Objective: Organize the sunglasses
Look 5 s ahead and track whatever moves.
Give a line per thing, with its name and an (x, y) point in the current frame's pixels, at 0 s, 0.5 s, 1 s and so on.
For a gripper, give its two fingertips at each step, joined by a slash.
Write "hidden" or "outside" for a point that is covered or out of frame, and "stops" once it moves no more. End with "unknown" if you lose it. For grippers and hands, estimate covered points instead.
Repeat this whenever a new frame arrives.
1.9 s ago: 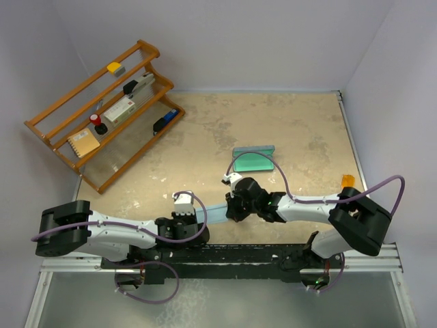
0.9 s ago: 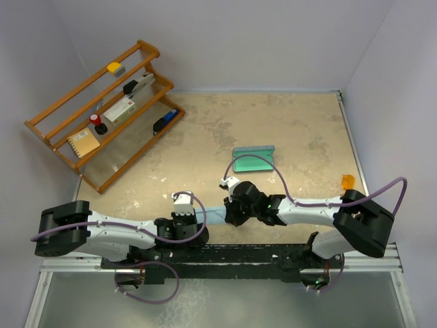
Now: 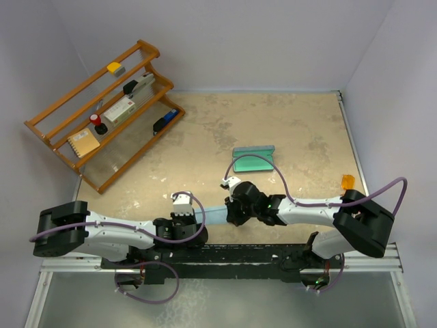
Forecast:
robot's left gripper: (195, 222)/(195, 222) (194, 222)/(195, 222) (193, 223)/(194, 223) (193, 223)/(194, 223) (189, 223)/(190, 223) (189, 220)/(195, 220) (183, 222)/(190, 221) (188, 221)/(192, 221) (191, 221)/(192, 221) (192, 221)/(193, 221) (195, 222)/(196, 222)

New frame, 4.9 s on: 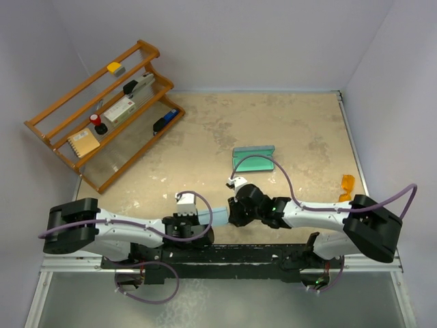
robot's right gripper: (229, 220)/(231, 219) (225, 219)/(229, 217) (221, 222)/(224, 221) (222, 221)/(223, 221) (222, 221)/(224, 220) (224, 222)/(227, 220) (223, 221)/(226, 220) (223, 221)/(225, 220) (222, 222)/(224, 222) stops

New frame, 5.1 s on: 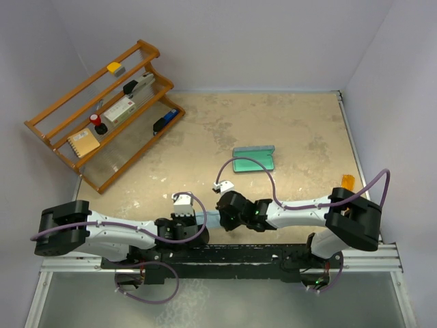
light blue cleaning cloth: (210, 219) (212, 219) (217, 211) (228, 196) (239, 179) (247, 169) (250, 161) (252, 158) (253, 156) stops
robot's left gripper: (195, 222)/(195, 222) (198, 220)/(199, 220) (207, 211)/(208, 211) (215, 196)/(216, 196) (226, 179)/(226, 179) (233, 168)/(234, 168) (237, 163)/(238, 163) (240, 158)/(240, 158) (240, 158)/(241, 158) (241, 156)/(242, 156) (242, 154)/(242, 154)
robot's right gripper: (221, 223)/(221, 223) (225, 223)/(225, 223) (230, 210)/(230, 210) (240, 195)/(240, 195) (249, 180)/(249, 180) (257, 169)/(257, 169) (258, 161)/(258, 161) (260, 158)/(260, 158) (263, 157)/(263, 157) (263, 155)/(263, 155) (263, 152)/(263, 152)

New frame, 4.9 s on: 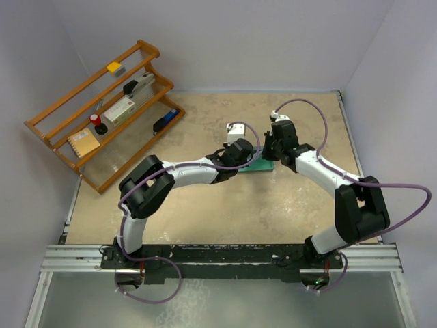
robot's left gripper: (241, 155)/(242, 156) (242, 158)/(242, 158) (241, 162)/(241, 162) (240, 164)/(241, 164) stops
robot's right gripper: (264, 153)/(264, 153) (263, 157)/(263, 157) (263, 161)/(263, 161) (264, 164)/(264, 164) (266, 164)/(266, 164) (266, 164)/(266, 164) (266, 166)/(266, 166) (266, 166)/(266, 166) (266, 166)/(268, 166) (266, 159)/(271, 160) (264, 161)/(264, 161)

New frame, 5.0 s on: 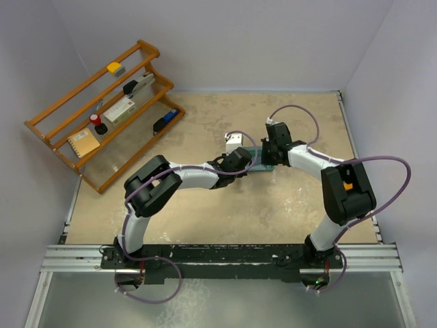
robot's left gripper: (240, 167)/(241, 167) (240, 168)/(241, 168) (240, 168)/(241, 168) (236, 166)/(240, 166) (241, 163)/(243, 163) (240, 167)/(241, 167) (237, 167)/(238, 167) (237, 167)/(238, 167) (235, 167)/(238, 167) (232, 150)/(239, 151) (227, 140)/(234, 140)
robot's right gripper: (263, 162)/(263, 162) (265, 166)/(265, 166) (268, 166)/(268, 166) (267, 166)/(267, 166) (267, 166)/(267, 166) (267, 166)/(267, 166) (267, 166)/(267, 166) (271, 166)/(271, 166) (274, 159)/(274, 159) (276, 166)/(276, 166) (274, 175)/(274, 175)

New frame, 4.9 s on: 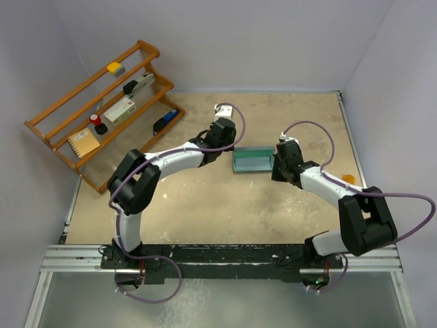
robot's left gripper: (225, 141)/(232, 141) (236, 139)/(240, 140) (234, 147)/(237, 148) (232, 155)/(236, 156) (233, 161)/(236, 162) (229, 160)/(232, 161) (230, 161)/(234, 162) (231, 166)/(234, 166) (232, 168)/(235, 169) stops
robot's right gripper: (275, 175)/(275, 175) (270, 173)/(270, 173) (266, 168)/(266, 168) (262, 162)/(262, 162) (256, 160)/(256, 160) (265, 155)/(266, 155) (297, 167)/(301, 168) (321, 174)/(324, 176) (342, 183)/(344, 185) (348, 186)/(353, 191) (347, 192)/(352, 197)

